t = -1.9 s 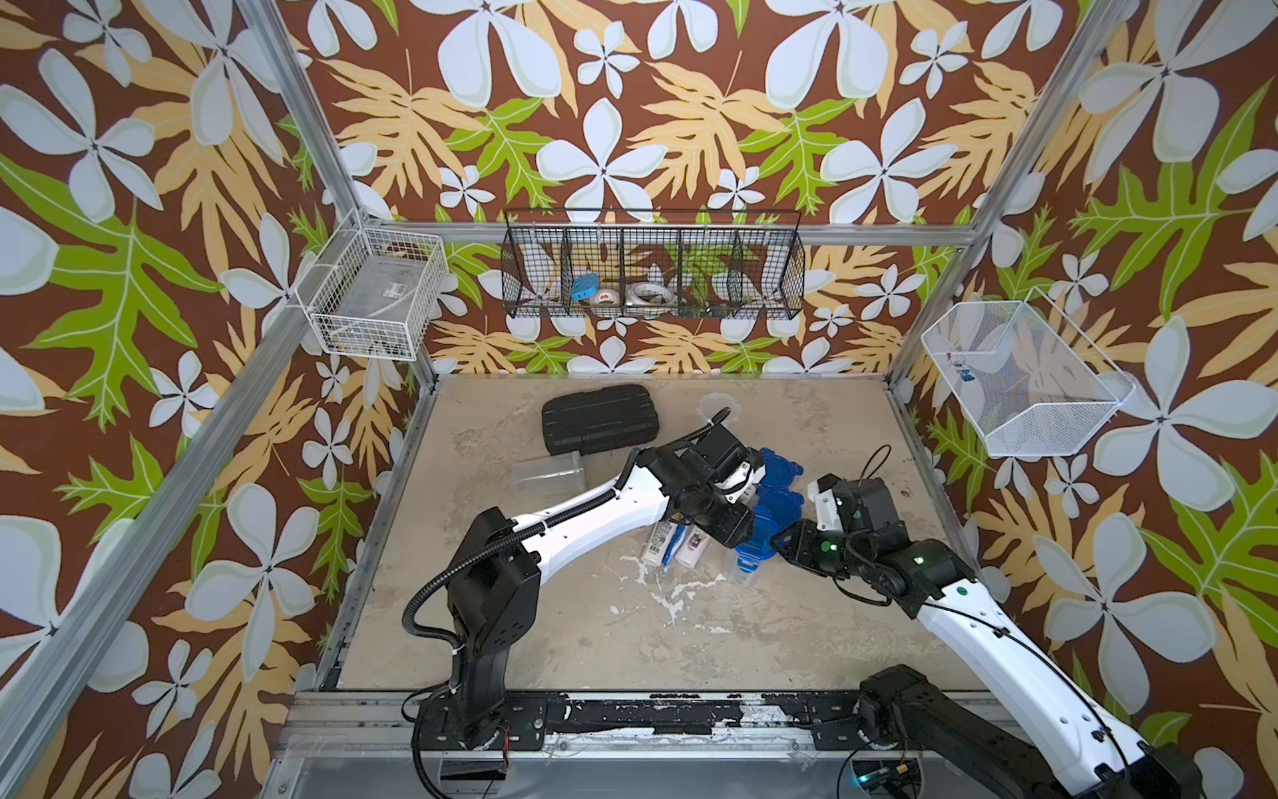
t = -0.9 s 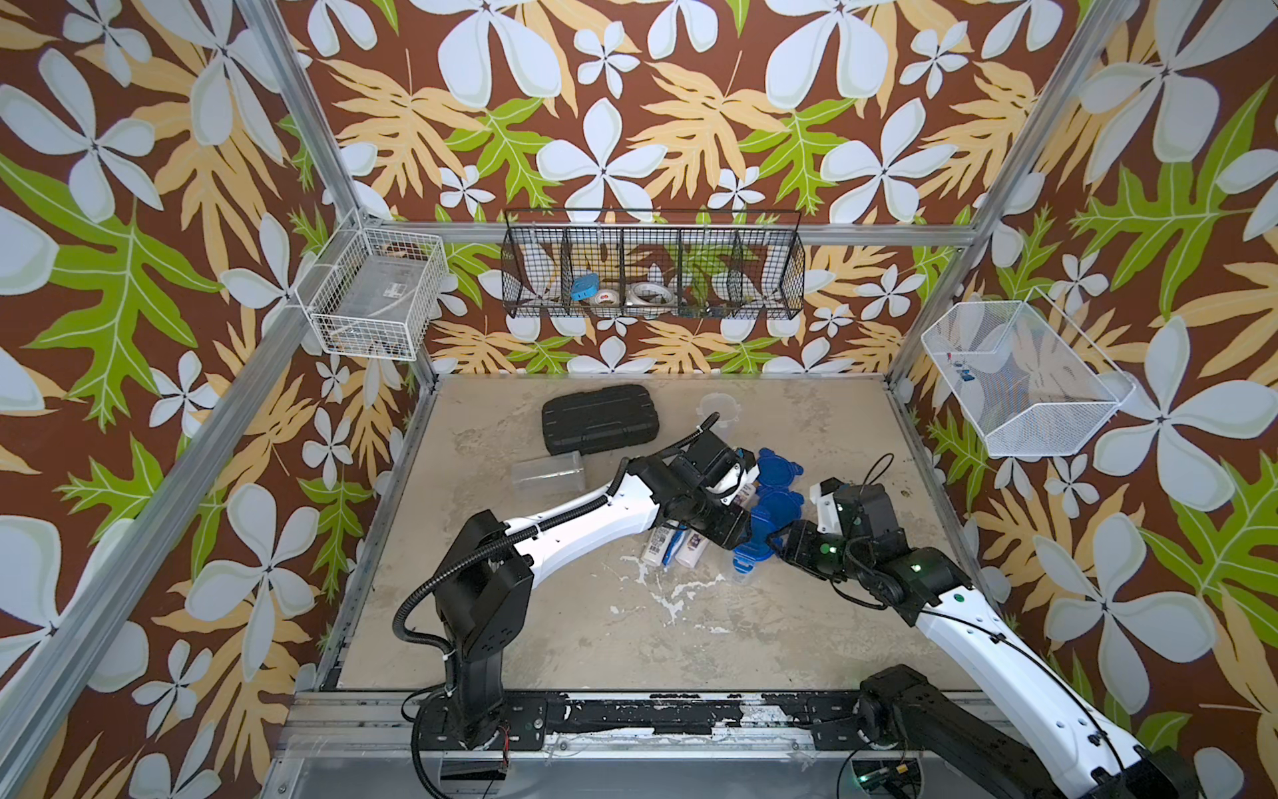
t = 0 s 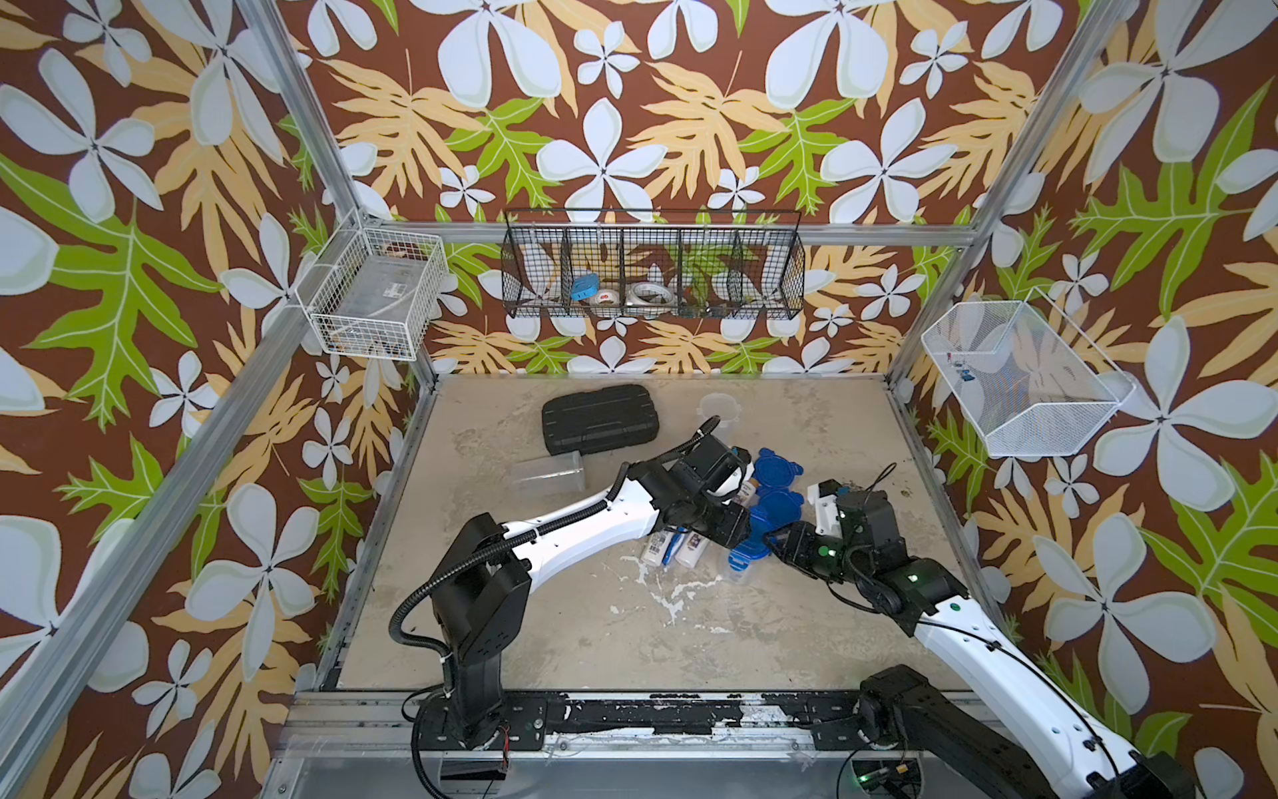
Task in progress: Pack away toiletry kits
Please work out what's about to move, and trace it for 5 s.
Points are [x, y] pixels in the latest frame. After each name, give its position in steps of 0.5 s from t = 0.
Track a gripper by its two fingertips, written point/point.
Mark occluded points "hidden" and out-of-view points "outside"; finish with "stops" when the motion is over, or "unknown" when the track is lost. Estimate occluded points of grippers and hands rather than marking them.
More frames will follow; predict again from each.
robot's left gripper: [728, 529]/[751, 540] [733, 523]/[754, 533] [731, 534]/[761, 547] [708, 514]/[752, 531] [704, 552]/[736, 559] [722, 557]/[749, 559] [721, 562]/[748, 563] [721, 562]/[749, 565] [711, 556]/[744, 561] [687, 533]/[740, 540] [706, 524]/[762, 525]
robot's right gripper: [760, 541]/[772, 547] [751, 550]/[764, 559] [764, 554]/[786, 564] [767, 525]/[794, 530] [745, 510]/[770, 510] [740, 525]/[762, 524] [741, 530]/[760, 529] [740, 539]/[760, 539] [750, 545]/[769, 548] [768, 527]/[793, 532] [795, 513]/[837, 526]

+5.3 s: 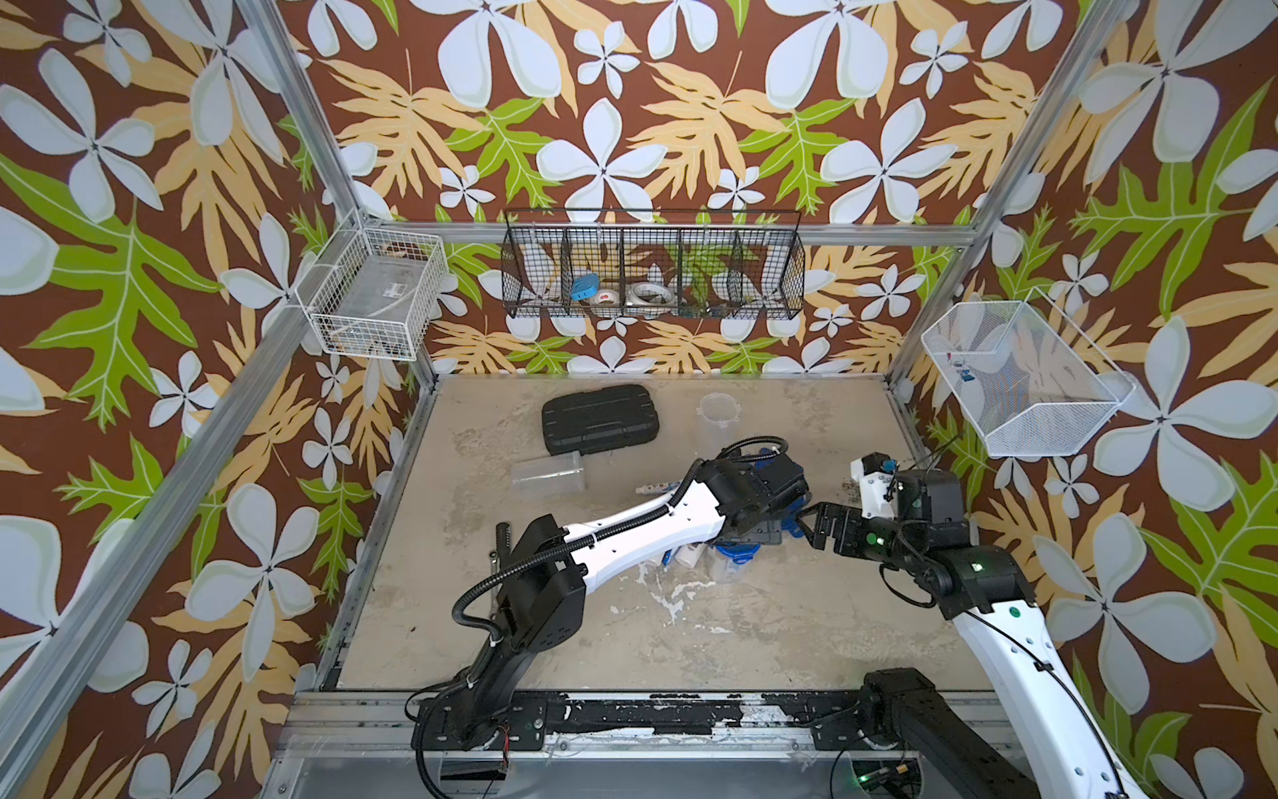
round blue lid: [735, 541] [725, 545] [659, 541] [551, 517] [536, 509] stops
clear plastic container: [727, 555] [719, 557] [658, 554] [555, 530] [540, 524] [537, 519] [537, 519] hidden hidden hidden hidden
robot's left gripper: [706, 527]/[761, 528] [697, 534]/[746, 537] [632, 529]/[682, 531] [514, 506]/[562, 496] [513, 504]/[565, 496] [500, 465]/[555, 458] [555, 444]/[598, 453] [550, 453]/[580, 467] [556, 456]/[569, 464] [559, 449]/[563, 452] [600, 452]/[603, 453]
robot's right gripper: [797, 516]/[842, 525] [802, 516]/[850, 523] [806, 513]/[856, 519] [798, 504]/[844, 510] [801, 493]/[849, 497] [799, 492]/[848, 493] [800, 497]/[848, 498] [796, 506]/[846, 506] [793, 481]/[844, 477] [795, 475]/[847, 470] [795, 489]/[847, 484]

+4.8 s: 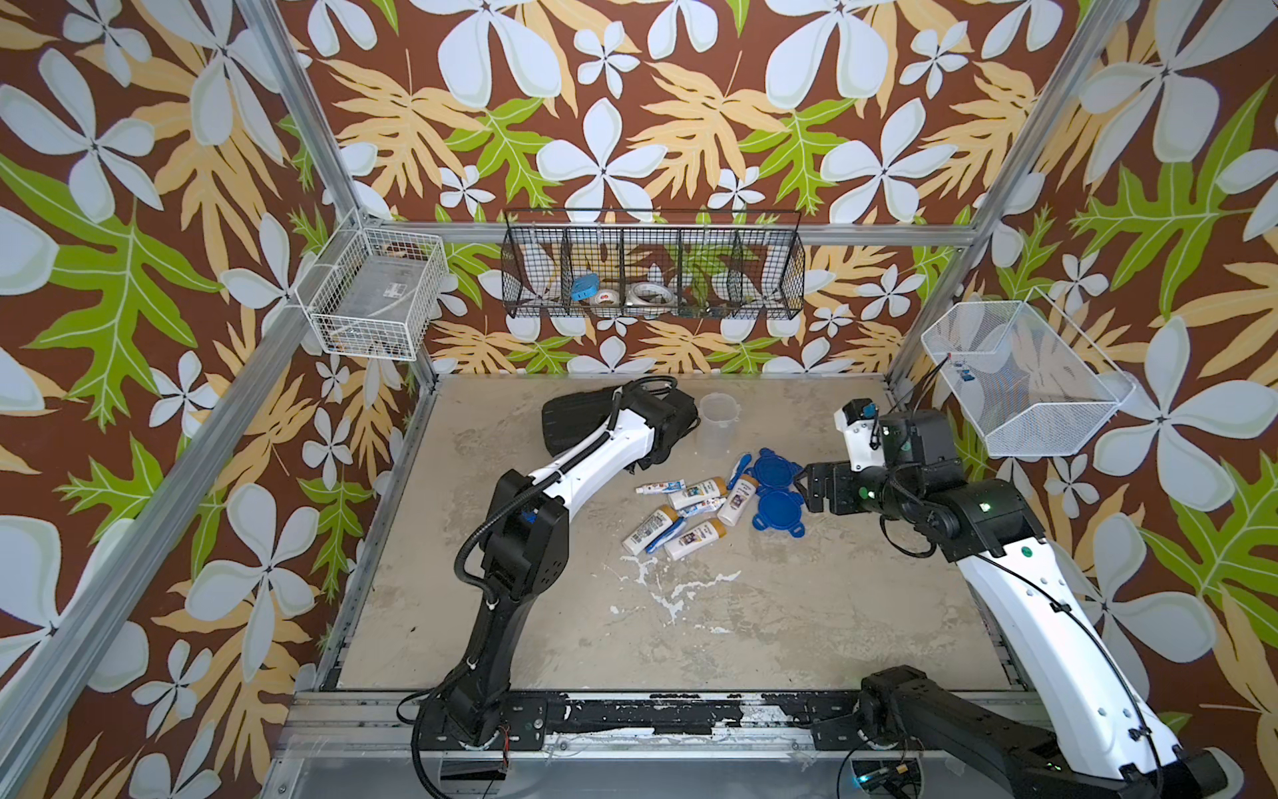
clear plastic container: hidden [653, 555] [701, 621] stops
white bottle with orange cap: [651, 529] hidden hidden hidden hidden [647, 531] [645, 531] [643, 531] [665, 515] [689, 531] [689, 535]
robot's left gripper: [586, 442]/[588, 443] [642, 525]/[645, 525] [690, 591]/[693, 592] [683, 593]/[699, 598] [655, 542]/[688, 548] [628, 522]/[656, 529] [630, 522]/[654, 531] [632, 525]/[645, 529] [655, 506]/[669, 512] [682, 540]/[695, 549] [667, 537]/[698, 557]
robot's right gripper: [795, 479]/[847, 475] [787, 517]/[836, 512] [787, 519]/[835, 517] [791, 514]/[840, 511] [791, 516]/[839, 513] [777, 533]/[825, 533] [775, 530]/[823, 531] [774, 532]/[820, 534] [728, 529]/[758, 529] [670, 528]/[692, 525] [676, 527]/[683, 526]

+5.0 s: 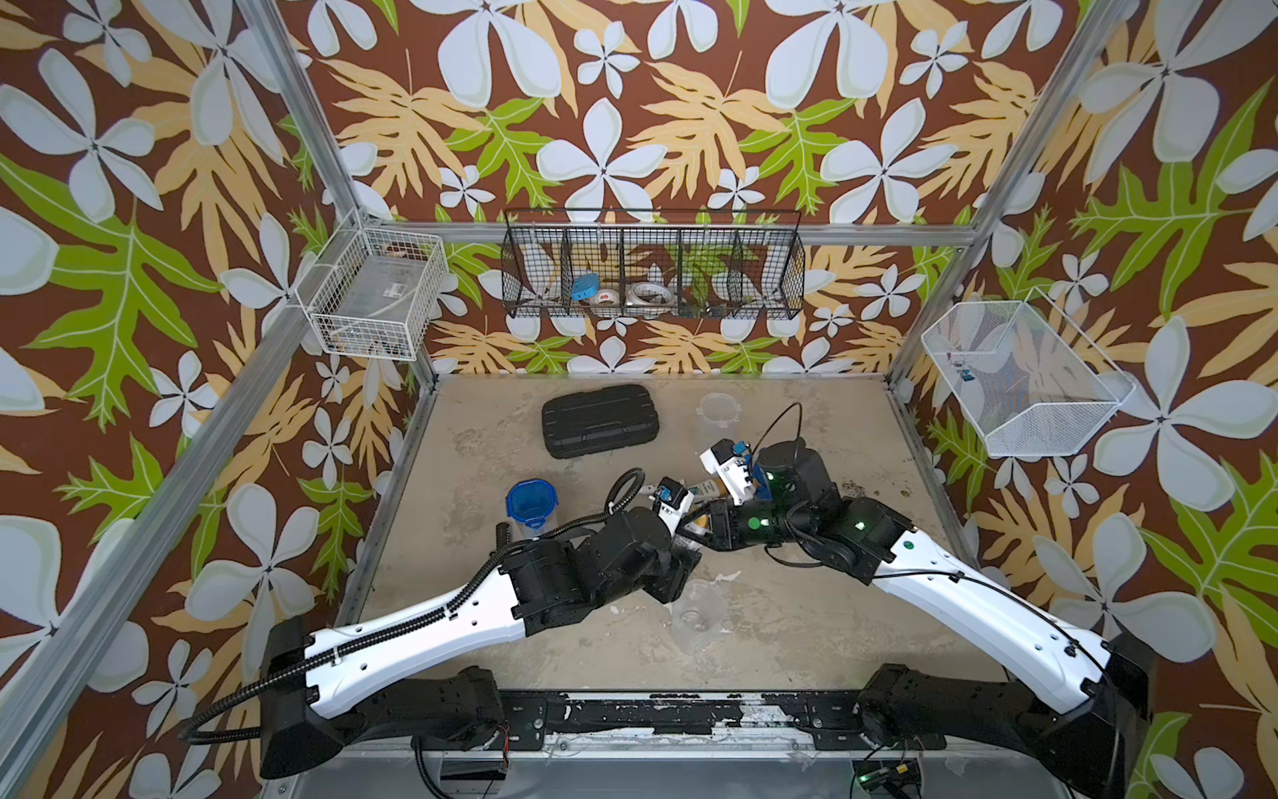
white bottle with orange cap: [689, 535] [693, 556] [697, 577] [701, 597] [703, 608] [705, 622] stops
blue toothbrush: hidden hidden hidden [673, 527] [673, 527] [671, 542] [674, 546] [674, 544] [666, 534] [653, 526] [647, 523]
robot's left gripper: [667, 537]/[698, 557] [594, 504]/[642, 506] [636, 507]/[680, 513] [674, 519]/[705, 533] [680, 525]/[709, 544] [677, 535]/[704, 556] [684, 523]/[708, 540] [680, 540]/[703, 557] [677, 529]/[696, 544] [646, 515]/[678, 536] [658, 522]/[687, 542]
robot's right gripper: [676, 527]/[683, 526] [686, 562]/[696, 554] [684, 578]/[695, 569] [686, 592]/[697, 583] [686, 601]/[698, 590] [683, 587]/[704, 572] [722, 575]/[745, 564] [742, 578]/[766, 570] [746, 574]/[771, 566] stops

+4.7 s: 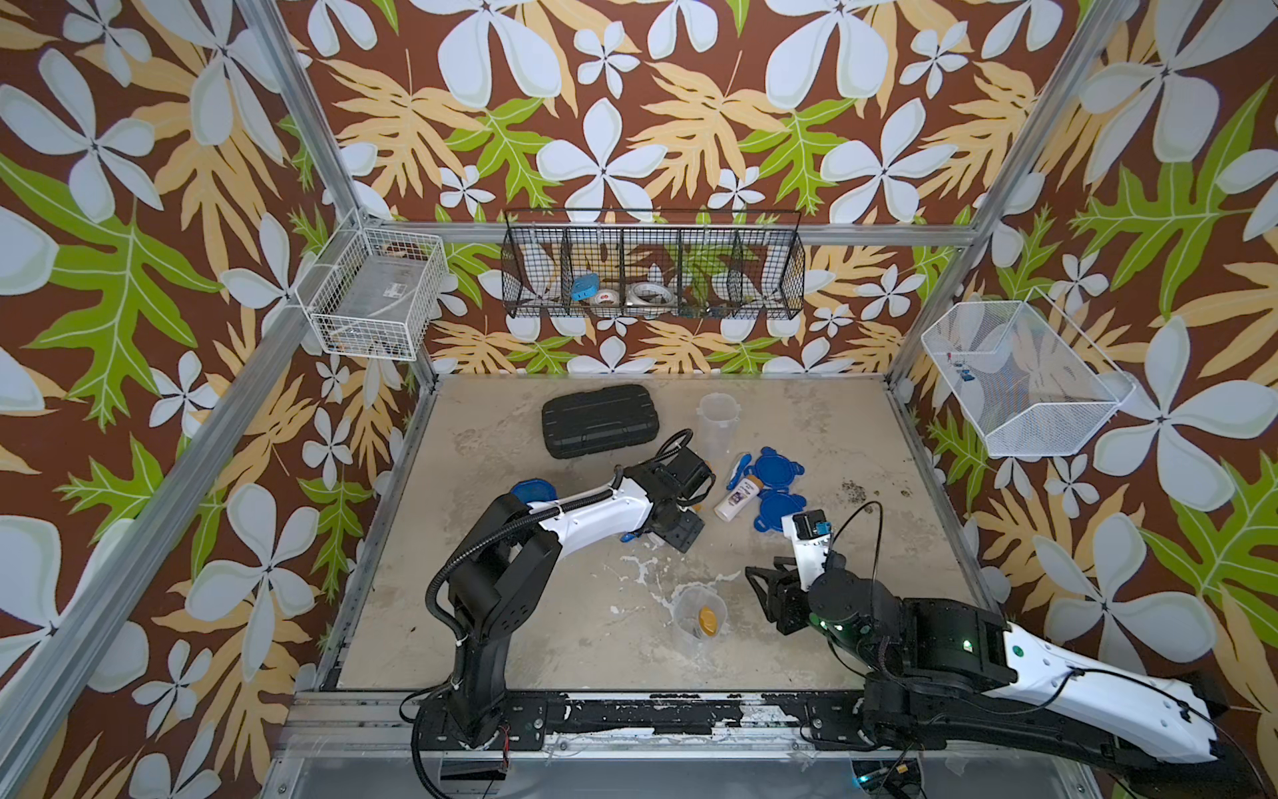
white bottle with orange cap: hidden hidden hidden hidden [667, 528] [676, 531] [683, 542] [697, 563] [707, 582] [700, 592] [696, 604]
robot's left gripper: [655, 513]/[687, 535] [661, 525]/[687, 544] [670, 529]/[681, 536] [664, 507]/[675, 514] [656, 528]/[667, 535] [663, 547]/[674, 556] [663, 549]/[675, 558] [639, 554]/[681, 586] [623, 554]/[668, 576] [620, 555]/[665, 575] [638, 563]/[681, 582]
robot's right gripper: [746, 570]/[772, 561] [738, 570]/[776, 557] [737, 568]/[784, 555] [723, 555]/[764, 553] [669, 533]/[702, 529] [665, 529]/[683, 528] [673, 528]/[679, 528] [699, 547]/[705, 545] [707, 569]/[714, 565] [701, 576]/[708, 572] [694, 593]/[704, 586]

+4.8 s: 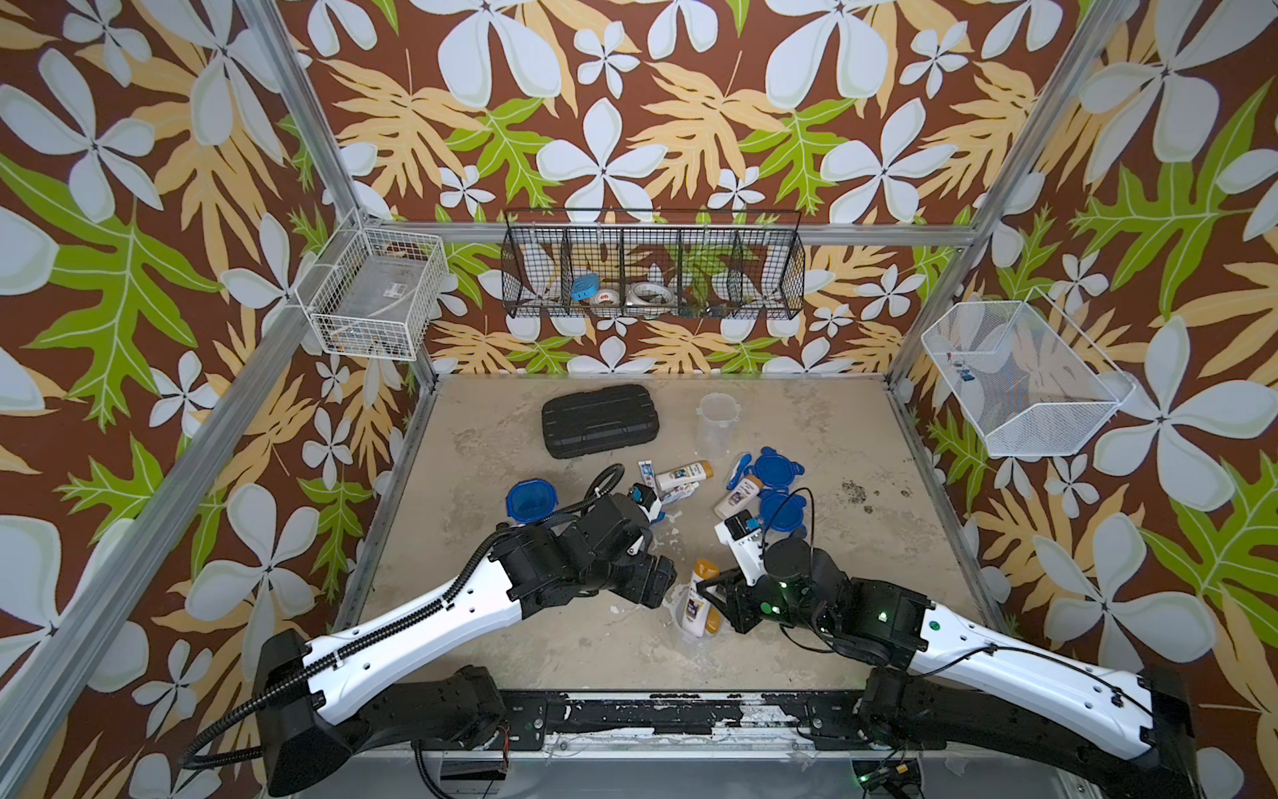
clear plastic container: [697, 615] [694, 620] [691, 625] [691, 623] [689, 606] [698, 572] [706, 565] stops
white bottle with orange cap: [705, 623] [704, 623] [703, 623] [698, 615] [699, 601] [708, 573] [712, 563] stops
white bottle with orange cap: [699, 597] [692, 614] [685, 631] [683, 623] [682, 605] [692, 574] [700, 567] stops
robot's left gripper: [630, 557]/[674, 576] [642, 576]/[682, 593] [653, 592]/[685, 608] [670, 586]/[682, 594] [678, 577]/[681, 579] [688, 540]/[691, 542] [687, 531]/[703, 541] [669, 497]/[704, 511] [622, 500]/[665, 515] [623, 516]/[654, 532] [631, 524]/[646, 532]
robot's right gripper: [698, 586]/[705, 582] [691, 592]/[706, 583] [714, 595]/[729, 586] [728, 582]/[746, 574] [745, 569]/[765, 560] [744, 562]/[764, 554] [743, 560]/[765, 551] [727, 560]/[766, 543] [726, 546]/[772, 529] [725, 544]/[772, 529] [736, 535]/[783, 523]

